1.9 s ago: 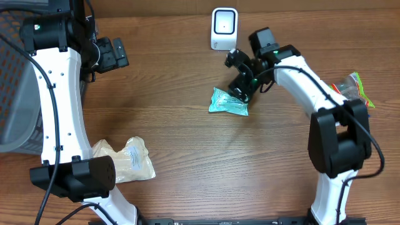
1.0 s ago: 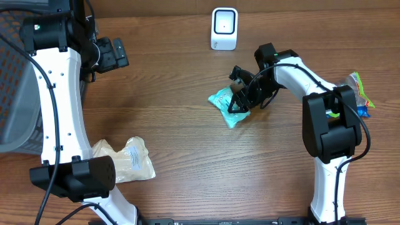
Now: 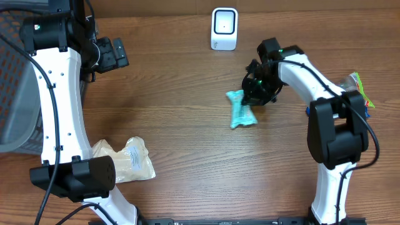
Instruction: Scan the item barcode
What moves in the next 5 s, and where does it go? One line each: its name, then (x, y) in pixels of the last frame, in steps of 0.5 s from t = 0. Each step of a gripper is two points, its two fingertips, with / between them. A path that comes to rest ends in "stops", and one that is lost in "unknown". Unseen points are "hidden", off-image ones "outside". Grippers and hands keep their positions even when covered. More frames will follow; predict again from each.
teal packet: (241, 109) (239, 110) (238, 111) (237, 113) (237, 115) (239, 114) (239, 114) (235, 115) stops
robot's right gripper: (244, 104)/(245, 104) (254, 98)/(255, 98) (219, 130)/(229, 121) (223, 93)/(223, 93) (229, 113)/(229, 113) (234, 88)/(234, 88) (241, 101)/(241, 101) (234, 116)/(234, 116) (255, 88)/(256, 88) (230, 103)/(230, 103) (229, 108)/(229, 108)

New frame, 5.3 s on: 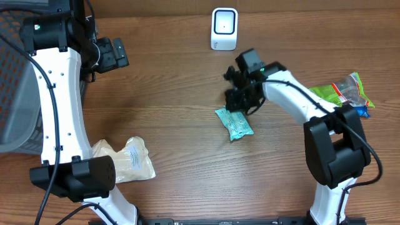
teal packet: (234, 121) (234, 121) (232, 121) (244, 107) (251, 100) (249, 102) (247, 106) (246, 109) (246, 109) (247, 107) (248, 106)
robot's right gripper: (227, 106)/(227, 106) (252, 112)/(268, 118) (232, 132)/(245, 133) (250, 115)/(270, 114) (253, 104)/(268, 115) (259, 101)/(265, 107) (260, 108)/(270, 109) (243, 108)/(258, 112) (228, 115)/(230, 115) (253, 119)/(256, 119) (262, 88)/(281, 94)

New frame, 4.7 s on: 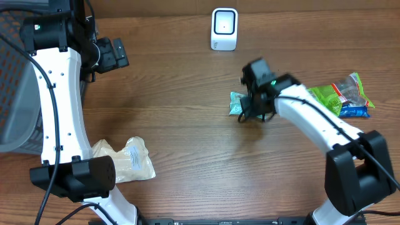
teal packet: (248, 106) (248, 106) (243, 104) (240, 107) (238, 72) (250, 42) (253, 17) (241, 20) (229, 27) (235, 21) (238, 14)
robot's right gripper: (249, 109)/(255, 107) (252, 99)/(269, 107) (248, 105)/(257, 109) (249, 110)/(250, 110) (250, 69)/(250, 69) (269, 52)/(269, 51) (262, 17)/(262, 17) (242, 22)/(242, 21) (233, 29)/(233, 29) (240, 23)/(240, 23) (245, 15)/(245, 15)

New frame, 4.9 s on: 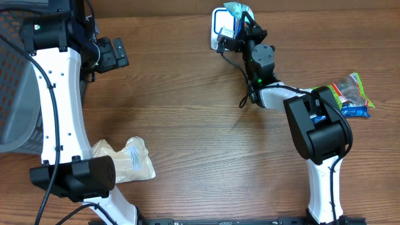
teal packet: (239, 13) (234, 21) (239, 18) (306, 88) (298, 115) (292, 116) stops
beige and brown snack pouch: (123, 161) (123, 161) (123, 161) (123, 161) (123, 161) (123, 161) (123, 161) (123, 161) (123, 161) (156, 153) (189, 144)
robot's left gripper: (91, 74)/(124, 62) (91, 74)/(124, 62) (91, 74)/(124, 62) (91, 74)/(124, 62) (91, 74)/(124, 62) (91, 74)/(124, 62) (94, 88)/(128, 74) (107, 142)/(134, 119) (126, 164)/(138, 151) (171, 134)/(171, 134) (179, 112)/(202, 115)
robot's right gripper: (245, 15)/(245, 15) (237, 24)/(237, 24) (248, 30)/(248, 30) (321, 93)/(321, 93) (311, 101)/(328, 110) (230, 93)/(249, 96) (261, 84)/(279, 92) (269, 83)/(288, 91) (269, 85)/(288, 93) (269, 85)/(288, 92) (259, 86)/(282, 93)

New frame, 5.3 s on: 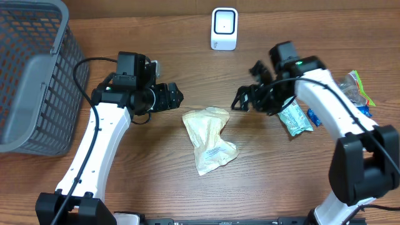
beige and brown snack pouch: (209, 139) (212, 139) (214, 139) (217, 134) (220, 128) (221, 124) (219, 125) (217, 125) (217, 125) (215, 128) (215, 128)
robot's left gripper: (155, 103)/(179, 97) (137, 104)/(162, 95) (126, 98)/(154, 90) stops
robot's right gripper: (230, 111)/(253, 112) (216, 138)/(231, 134) (223, 136)/(223, 136) (246, 103)/(246, 103) (255, 102)/(255, 102) (205, 154)/(218, 138) (221, 96)/(248, 88) (213, 100)/(229, 85) (209, 100)/(216, 92) (216, 112)/(224, 108) (209, 127)/(209, 127)

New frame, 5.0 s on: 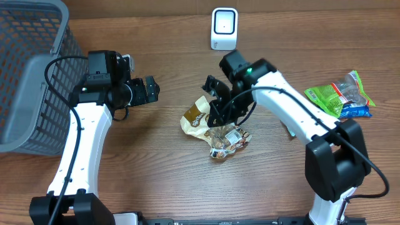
beige and brown snack pouch: (215, 128) (227, 127) (239, 126) (249, 126) (248, 125) (245, 124) (241, 115) (236, 85) (236, 58) (259, 22) (251, 22)
robot's right gripper: (209, 127)/(209, 127) (229, 144)/(229, 143) (249, 97)/(257, 95) (246, 110)/(268, 99) (240, 128)/(253, 118) (239, 128)/(245, 126) (241, 107)/(241, 107) (233, 84)/(233, 84) (235, 60)/(235, 60) (258, 18)/(258, 18) (252, 22)/(252, 22)

